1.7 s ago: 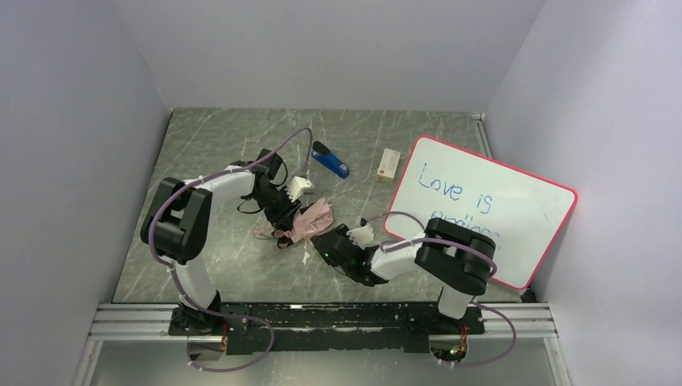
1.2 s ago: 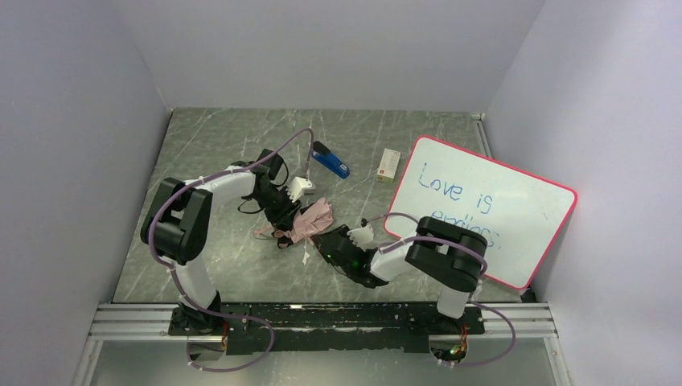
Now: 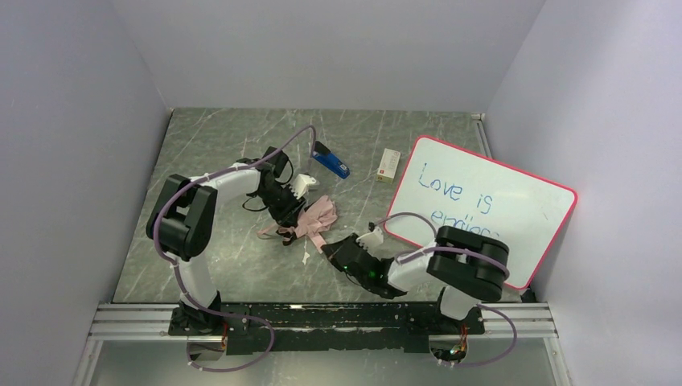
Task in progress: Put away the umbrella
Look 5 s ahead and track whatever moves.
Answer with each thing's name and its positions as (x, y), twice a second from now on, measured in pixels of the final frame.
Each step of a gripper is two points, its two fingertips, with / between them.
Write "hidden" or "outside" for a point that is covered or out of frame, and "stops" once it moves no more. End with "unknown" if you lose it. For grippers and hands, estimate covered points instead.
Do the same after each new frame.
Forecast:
robot's right gripper: (323, 247)/(323, 248) (329, 257)/(330, 257) (328, 243)/(335, 249) (319, 234)/(325, 242) (317, 230)/(322, 238) (320, 228)/(326, 234) (325, 223)/(335, 228) (321, 222)/(328, 223) (309, 231)/(316, 232) (307, 226)/(316, 230) (309, 218)/(319, 222)

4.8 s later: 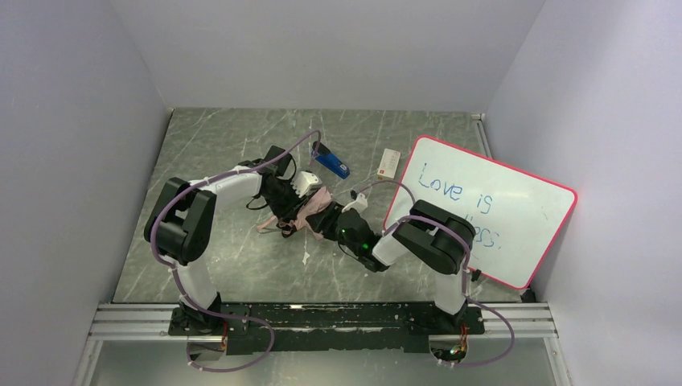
robot's right gripper: (308, 217)/(318, 221) (311, 224)/(321, 229) (306, 233)/(315, 238) (303, 237)/(312, 243) (306, 229)/(314, 236) (316, 231)/(319, 234) (322, 235)/(323, 236) (320, 233)/(320, 233) (317, 239)/(317, 239) (311, 236)/(311, 236) (305, 220)/(305, 220)

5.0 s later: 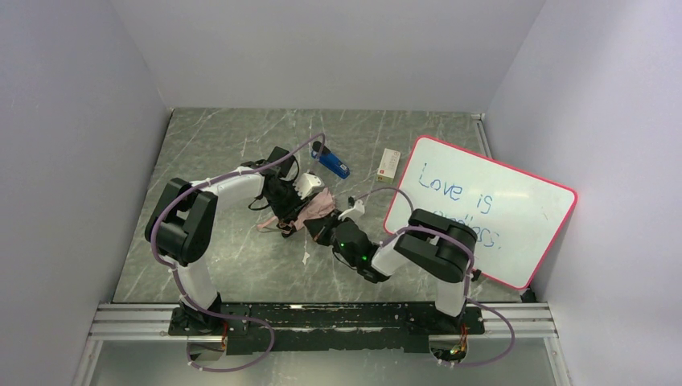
robot's left gripper: (290, 216)/(294, 223) (290, 216)/(294, 223) (290, 213)/(293, 219) (290, 212)/(293, 219) (291, 211)/(294, 219) (293, 213)/(295, 221) (293, 213)/(296, 221) (296, 219)/(298, 233) (292, 193)/(299, 216) (249, 167)/(269, 189) (228, 172)/(256, 186)
robot's right gripper: (305, 221)/(305, 221) (302, 212)/(302, 212) (300, 207)/(300, 207) (301, 206)/(302, 206) (302, 204)/(302, 204) (306, 188)/(307, 189) (315, 192)/(316, 192) (331, 198)/(332, 198) (341, 199)/(345, 200) (343, 195)/(359, 193) (358, 192)/(389, 185)

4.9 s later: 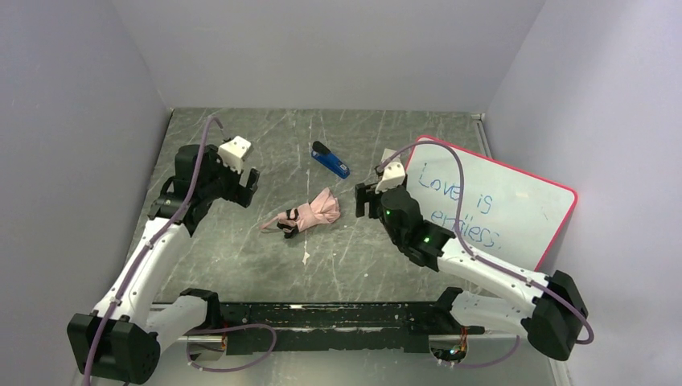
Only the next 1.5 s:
robot's left gripper: (229, 171)/(256, 186) (206, 166)/(239, 169) (195, 169)/(229, 170) (192, 170)/(227, 170)
robot's right gripper: (357, 191)/(383, 185) (369, 189)/(402, 182) (375, 193)/(408, 187) (396, 181)/(431, 186)

